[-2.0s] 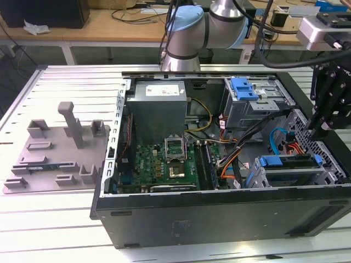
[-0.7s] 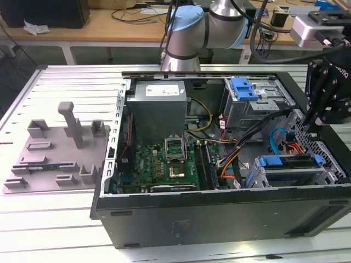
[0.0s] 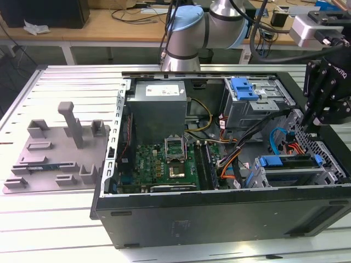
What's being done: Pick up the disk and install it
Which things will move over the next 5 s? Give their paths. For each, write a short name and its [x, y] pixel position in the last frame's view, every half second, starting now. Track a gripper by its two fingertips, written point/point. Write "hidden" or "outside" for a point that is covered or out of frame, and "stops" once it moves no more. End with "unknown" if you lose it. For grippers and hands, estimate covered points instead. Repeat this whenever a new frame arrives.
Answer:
gripper: [306, 125]/[310, 131] [304, 125]/[308, 131] [303, 126]/[306, 131] [300, 125]/[304, 131] [296, 126]/[300, 132] [294, 128]/[298, 134] [294, 131]/[298, 137] [292, 133]/[296, 138] [290, 133]/[293, 139] stops

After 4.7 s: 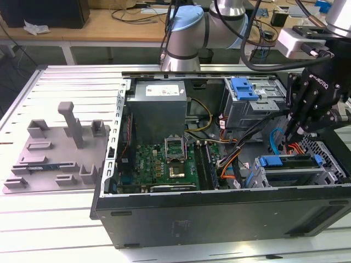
gripper: [290, 135]/[294, 140] [290, 137]/[292, 139] [290, 137]/[292, 139] [291, 138]/[292, 141] [292, 139]/[293, 142] [292, 139]/[294, 142] [294, 140]/[296, 143] [296, 142]/[298, 145] stops

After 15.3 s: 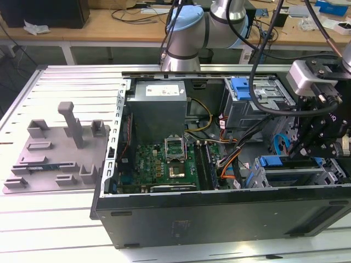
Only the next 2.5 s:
gripper: [295, 154]/[296, 157] [294, 154]/[296, 157] [294, 154]/[296, 157] [294, 153]/[296, 159] [294, 147]/[300, 159] [299, 139]/[304, 151]

